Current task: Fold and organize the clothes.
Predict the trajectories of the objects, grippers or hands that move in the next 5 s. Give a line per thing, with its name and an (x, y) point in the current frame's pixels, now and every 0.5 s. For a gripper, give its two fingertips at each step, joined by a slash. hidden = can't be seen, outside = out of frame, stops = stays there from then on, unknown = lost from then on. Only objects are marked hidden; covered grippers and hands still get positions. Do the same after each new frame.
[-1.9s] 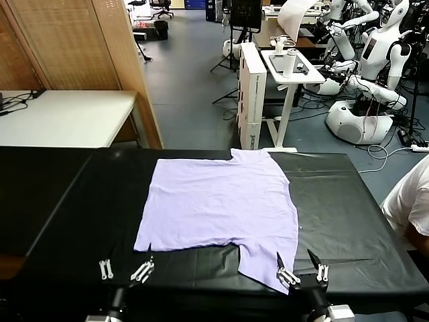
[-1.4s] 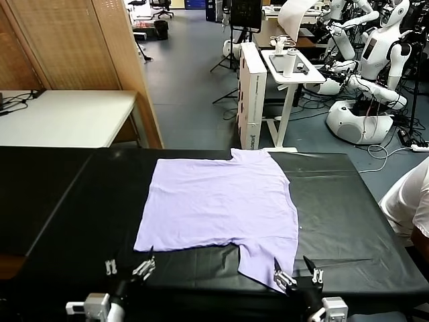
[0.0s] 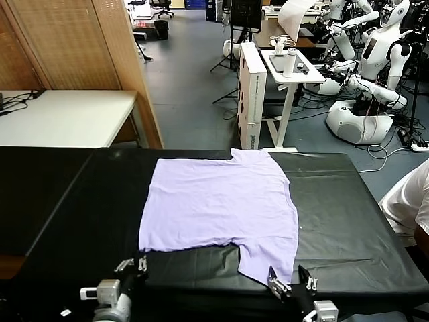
lavender T-shirt: (226, 208) (226, 208) (226, 211) (227, 217) (227, 226) (227, 215) (223, 207) (223, 203) stops
robot's left gripper: (144, 246)/(150, 246) (147, 246)/(150, 246) (148, 248)/(151, 248) (145, 262)/(147, 263) (142, 268)/(145, 268) (138, 245)/(141, 245) (143, 222)/(145, 222) (144, 216)/(147, 216) (147, 212)/(149, 212) (148, 210)/(150, 209) (149, 206)/(152, 206)
robot's right gripper: (296, 263)/(270, 263) (287, 265)/(281, 265) (287, 265)/(284, 265) (292, 279)/(289, 279) (293, 267)/(290, 267) (294, 232)/(292, 232) (290, 206)/(288, 205) (286, 196)/(284, 196) (283, 193)/(281, 193) (284, 192)/(282, 192) (282, 190)/(279, 190)

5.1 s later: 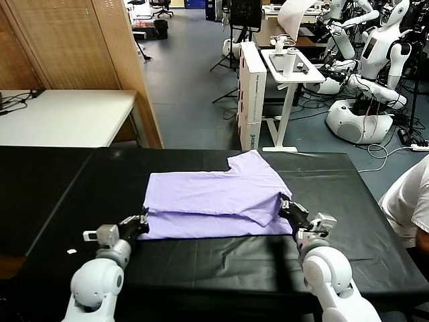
lavender T-shirt: (223, 201) (223, 201) (223, 201) (223, 201) (223, 201) (223, 201) (223, 204) (224, 215) (220, 233) (215, 241) (214, 242)
robot's left gripper: (150, 206)/(152, 206) (151, 207)/(153, 207) (142, 207)/(155, 206) (124, 218)/(151, 216) (126, 223)/(153, 222) (134, 230)/(157, 229) (146, 234)/(149, 234) (142, 247)/(145, 248) (129, 272)/(132, 273) (123, 274)/(125, 274) (105, 268)/(134, 272)
robot's right gripper: (281, 191)/(279, 190) (280, 190)/(278, 190) (294, 192)/(271, 187) (308, 209)/(282, 210) (305, 223)/(279, 226) (302, 220)/(277, 223) (291, 226)/(287, 227) (299, 246)/(296, 247) (295, 268)/(292, 269) (298, 270)/(287, 273) (313, 264)/(282, 270)

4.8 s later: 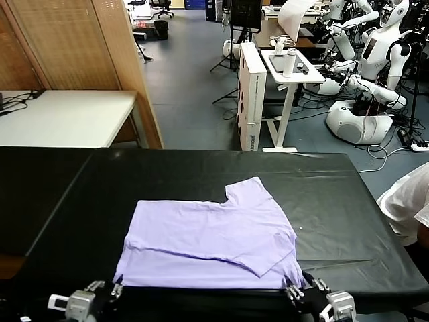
robot's left gripper: (116, 271)/(129, 273) (96, 250)/(129, 252) (99, 208)/(130, 208) (115, 200)/(142, 201) (120, 197)/(146, 199) (129, 198)/(154, 201) (136, 198)/(155, 200) (139, 200)/(148, 201) (138, 200)/(147, 201) (139, 202)/(150, 203) (147, 204)/(149, 204)
robot's right gripper: (309, 268)/(279, 275) (318, 240)/(287, 240) (306, 204)/(281, 201) (284, 186)/(261, 191) (273, 181)/(250, 186) (271, 182)/(249, 186) (270, 182)/(248, 186) (269, 182)/(247, 186) (269, 182)/(247, 186) (268, 183)/(247, 186) (262, 187)/(252, 188)

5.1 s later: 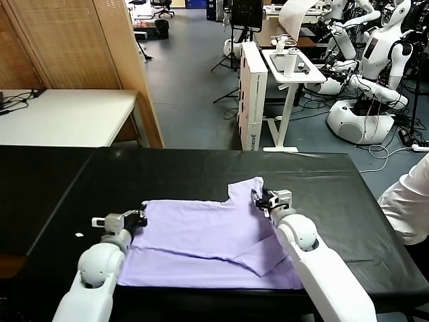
lavender T-shirt: (214, 242) (214, 241) (213, 244) (212, 250) (211, 255) (211, 259) stops
robot's left gripper: (147, 204)/(149, 204) (146, 201)/(148, 201) (142, 207)/(144, 207) (135, 213)/(138, 213) (134, 228)/(137, 229) (133, 234)/(135, 234) (132, 238)/(134, 238) (131, 240)/(135, 240) (122, 235)/(151, 238) (113, 243)/(143, 245) (112, 246)/(142, 247)
robot's right gripper: (260, 187)/(254, 188) (258, 186)/(256, 186) (264, 193)/(262, 193) (269, 202)/(267, 202) (275, 222)/(272, 222) (278, 238)/(275, 239) (277, 249)/(275, 250) (279, 251)/(267, 252) (288, 232)/(262, 235) (287, 227)/(262, 228) (286, 225)/(261, 226)

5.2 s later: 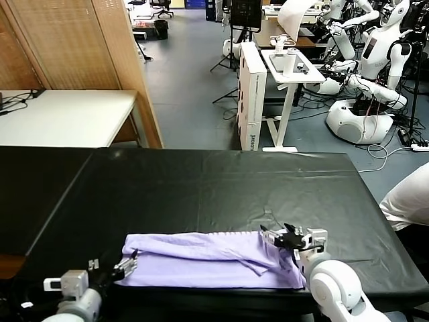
lavender T-shirt: (212, 260) (212, 260) (211, 259) (208, 258) (169, 248) (169, 245) (172, 243) (182, 244) (192, 245) (199, 246) (201, 246)
robot's left gripper: (112, 249)/(141, 248) (118, 251)/(145, 247) (127, 251)/(147, 248) (137, 248)/(141, 247) (101, 225)/(105, 225) (88, 207)/(92, 208) (144, 220)/(148, 221) (181, 225)/(184, 227) (202, 230)/(206, 232) (193, 220)/(197, 222) (184, 204)/(188, 206)
robot's right gripper: (284, 221)/(260, 221) (288, 208)/(263, 208) (293, 206)/(266, 206) (293, 206)/(266, 206) (297, 204)/(270, 203) (299, 208)/(272, 207) (302, 215)/(275, 213) (309, 221)/(280, 218) (307, 228)/(279, 225) (298, 232)/(270, 231) (297, 231)/(269, 230)

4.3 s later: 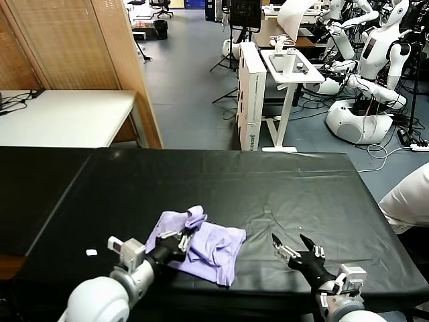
lavender T-shirt: (198, 246) (200, 246) (203, 246) (201, 248) (200, 250) (200, 250) (206, 250) (206, 250) (207, 250) (210, 250) (214, 251)
robot's left gripper: (198, 226)/(202, 228) (181, 205)/(185, 206) (195, 214)/(199, 216) (208, 224)/(211, 226) (222, 238)/(225, 240) (233, 236)/(236, 238) (229, 244)/(251, 259) (219, 225)/(245, 240) (168, 214)/(193, 223) (166, 230)/(188, 234) (174, 239)/(194, 241)
robot's right gripper: (300, 232)/(272, 230) (297, 231)/(269, 230) (296, 231)/(268, 230) (304, 227)/(276, 225) (309, 226)/(279, 223) (309, 226)/(279, 223) (308, 225)/(279, 222) (305, 223)/(276, 220) stops

